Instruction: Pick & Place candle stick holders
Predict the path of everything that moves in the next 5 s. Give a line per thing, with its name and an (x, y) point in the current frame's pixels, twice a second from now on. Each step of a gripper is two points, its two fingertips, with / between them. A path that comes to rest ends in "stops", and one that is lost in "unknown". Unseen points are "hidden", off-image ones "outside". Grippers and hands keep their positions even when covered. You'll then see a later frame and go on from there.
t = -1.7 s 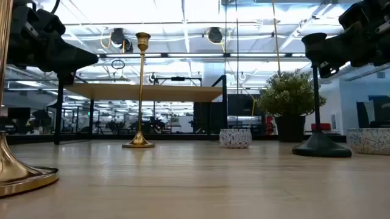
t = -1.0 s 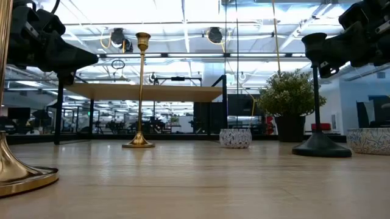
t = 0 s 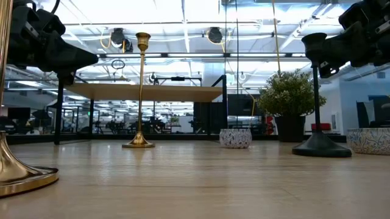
robot's left gripper: (97, 59)/(96, 58) (97, 59)/(96, 58) (97, 59)/(96, 58) (97, 59)/(96, 58) (97, 59)/(96, 58) (97, 59)/(96, 58) (93, 66)/(91, 65) (84, 71)/(83, 69) (89, 73)/(86, 69) (94, 76)/(87, 67) (94, 75)/(87, 65)

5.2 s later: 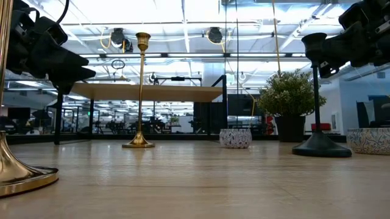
gold candlestick holder: (140, 91) (140, 91) (140, 91) (140, 91) (140, 91) (140, 91) (140, 90) (143, 62) (130, 22) (114, 10) (111, 30)
robot's left gripper: (94, 73)/(87, 63) (94, 73)/(87, 63) (98, 61)/(91, 50) (102, 50)/(95, 40) (121, 51)/(118, 44) (140, 64)/(141, 59) (145, 64)/(147, 61) (148, 38)/(148, 37) outside outside (113, 9)/(114, 9)
robot's right gripper: (314, 58)/(313, 58) (314, 58)/(313, 58) (310, 50)/(310, 51) (300, 21)/(300, 21) (304, 11)/(304, 11) (303, 13)/(302, 15) (302, 19)/(300, 23) (302, 19)/(299, 24) (302, 19)/(299, 24) (302, 19)/(299, 24) (303, 15)/(300, 20)

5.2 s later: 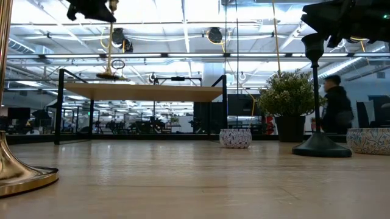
gold candlestick holder: (110, 38) (114, 56) (113, 56) stops
robot's left gripper: (115, 22)/(115, 22) (118, 43)/(119, 42) (117, 43)/(118, 43) (114, 46)/(119, 45) (111, 33)/(115, 31) (112, 25)/(115, 22) outside outside outside outside outside
robot's right gripper: (303, 14)/(300, 20) (303, 15)/(300, 21) (303, 15)/(300, 21) (303, 15)/(300, 21) (309, 4)/(303, 12) (305, 7)/(296, 15) (310, 19)/(296, 28) (314, 17)/(299, 27) stops

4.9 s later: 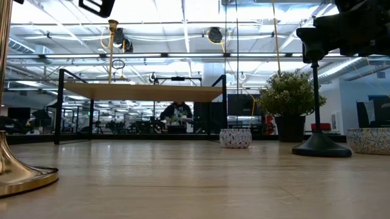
gold candlestick holder: (5, 67) (4, 66) (39, 54) (119, 24) (151, 16) (151, 23) (148, 31) (143, 35) (141, 46) (143, 51) (144, 50)
robot's left gripper: outside outside outside outside outside outside (146, 3)/(146, 3) (141, 13)/(141, 13) (140, 28)/(141, 28) (145, 35)/(146, 35) (144, 33)/(145, 33)

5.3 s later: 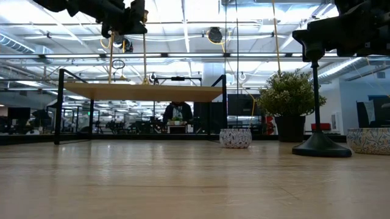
black candlestick holder: (318, 95) (318, 95) (318, 95) (318, 95) (318, 95) (318, 95) (318, 95) (311, 89) (274, 54) (229, 18) (213, 30)
robot's left gripper: (145, 31)/(146, 30) (147, 37)/(148, 37) (147, 38)/(149, 37) (146, 34)/(152, 31) (145, 20)/(149, 16) (146, 10)/(149, 4) (146, 9)/(149, 3) (146, 9)/(149, 3) (146, 0)/outside (145, 7)/(146, 0) outside
robot's right gripper: (308, 22)/(294, 29) (307, 21)/(294, 27) (307, 20)/(294, 26) (311, 14)/(296, 22) (328, 28)/(305, 37) (330, 50)/(307, 59) (320, 78)/(300, 84) (305, 78)/(304, 78) (264, 33)/(263, 34) outside (204, 4)/(205, 5)

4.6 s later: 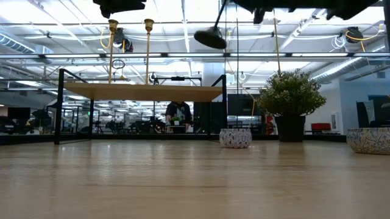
black candlestick holder: (221, 13) (211, 34) (200, 55) (196, 64) stops
robot's left gripper: (145, 6)/outside outside outside outside outside (140, 2)/outside (120, 37)/(117, 31) (50, 66)/(41, 56) (8, 98)/outside outside outside
robot's right gripper: outside (200, 11)/(200, 12) (194, 43)/(194, 43) (193, 55)/(194, 55) (193, 57)/(195, 58) (191, 58)/(195, 59) (187, 52)/(192, 53) (194, 60)/(199, 60) (194, 63)/(197, 62) (193, 58)/(194, 58) (192, 58)/(194, 58)

